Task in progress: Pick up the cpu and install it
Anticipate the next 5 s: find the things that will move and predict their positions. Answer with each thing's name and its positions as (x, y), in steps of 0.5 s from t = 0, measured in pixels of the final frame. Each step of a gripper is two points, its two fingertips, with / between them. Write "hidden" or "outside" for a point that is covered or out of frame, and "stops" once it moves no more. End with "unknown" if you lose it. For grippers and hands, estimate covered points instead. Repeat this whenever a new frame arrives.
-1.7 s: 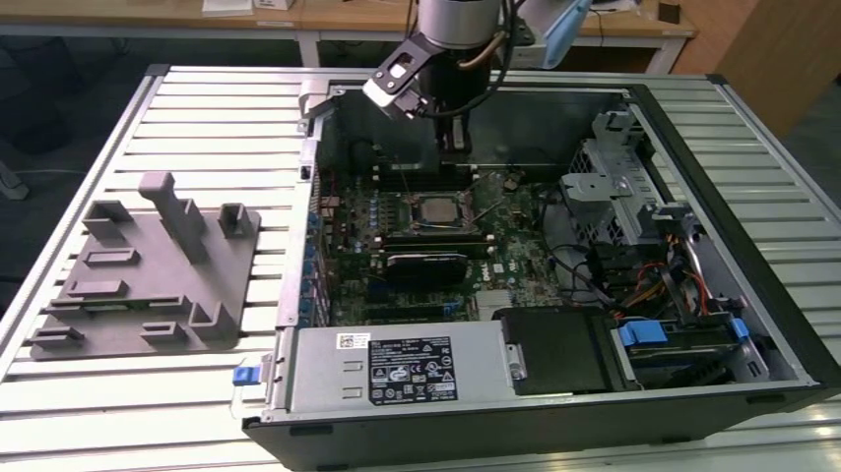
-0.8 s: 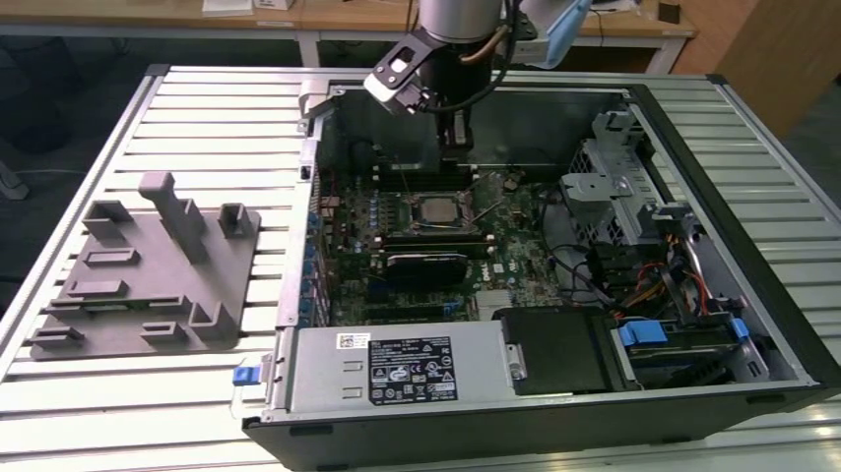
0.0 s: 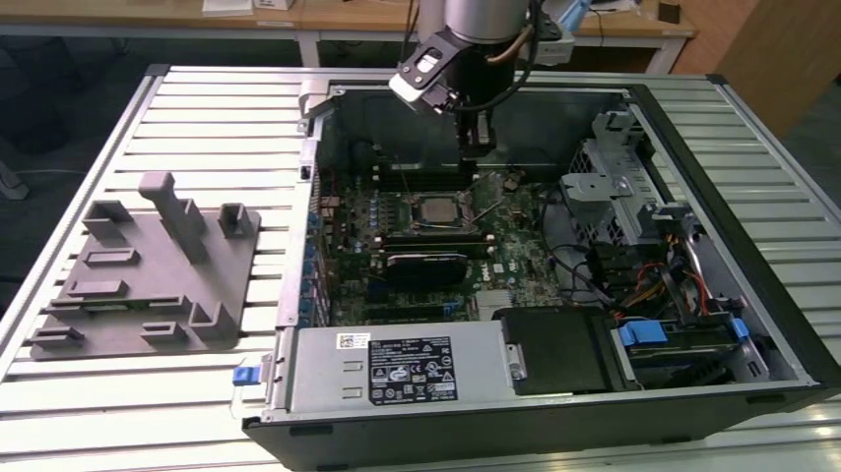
gripper: (465, 174)/(465, 174) (479, 174)/(479, 174) (492, 174)/(492, 173) (502, 174)/(502, 173) (509, 174)/(509, 174) (514, 175)/(514, 175) (514, 179)/(514, 179) (515, 183)/(515, 183) (515, 188)/(515, 187) stops

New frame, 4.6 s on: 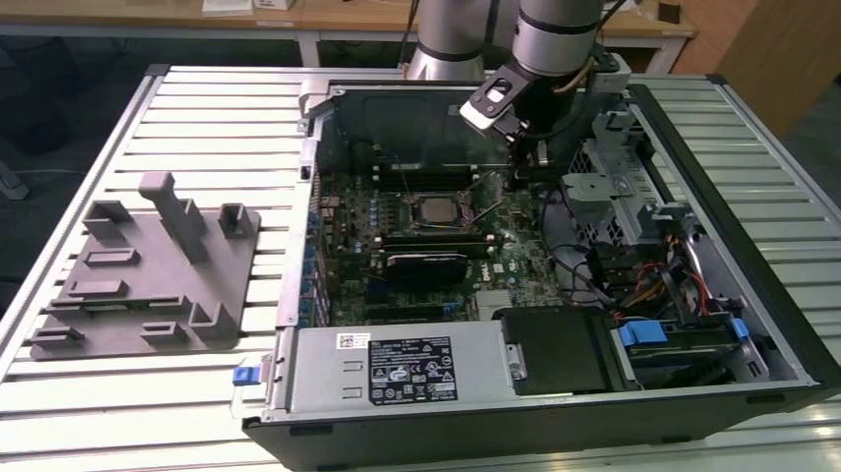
metal CPU socket load plate: (485, 197) (485, 197) (485, 197) (485, 197) (485, 196) (483, 195) (480, 194) (476, 192) (472, 191) stops
gripper: (515, 190)/(515, 190) (513, 191)/(513, 190) (511, 191)/(511, 191) (510, 188)/(510, 187) (509, 188)/(509, 188) (504, 189)/(504, 188) (499, 189)/(499, 189) (491, 189)/(491, 189) (483, 190)/(483, 189) stops

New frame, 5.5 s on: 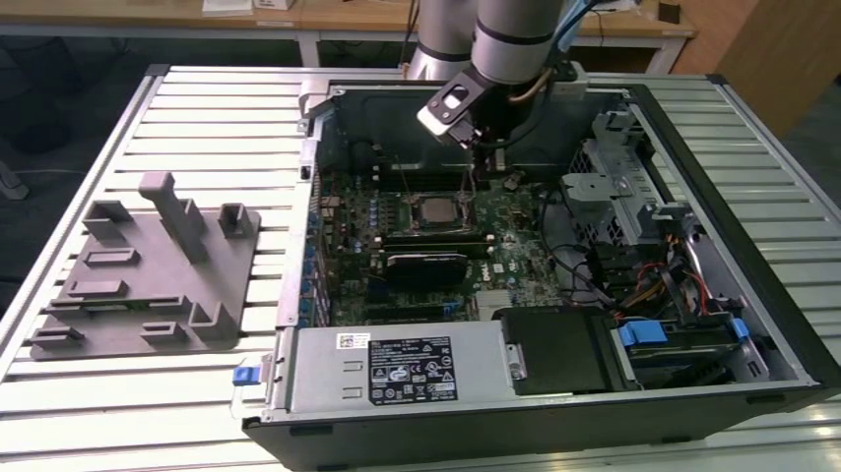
metal CPU socket load plate: (468, 190) (455, 194) (443, 203) (438, 210) stops
gripper: (479, 192)/(479, 191) (476, 193)/(476, 192) (473, 194)/(473, 193) (473, 194)/(473, 193) (472, 194)/(472, 194) (470, 195)/(470, 195) (466, 197)/(465, 197) (462, 199)/(462, 199) (458, 201)/(458, 201) (454, 203)/(454, 202) (449, 204)/(449, 204)

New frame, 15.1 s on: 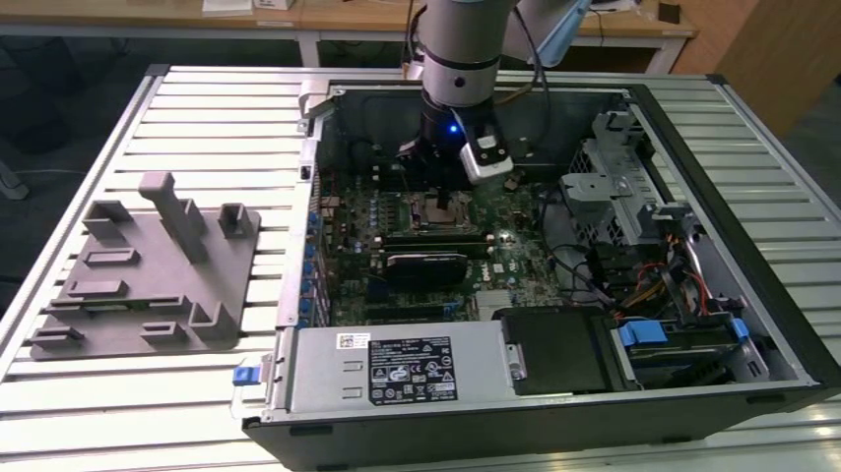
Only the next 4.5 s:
gripper: (443, 209)/(443, 209) (443, 209)/(443, 209) (443, 209)/(443, 209) (442, 209)/(442, 209) (440, 210)/(439, 210) (436, 211)/(436, 211) (429, 212)/(429, 212) (423, 212)/(422, 212) stops

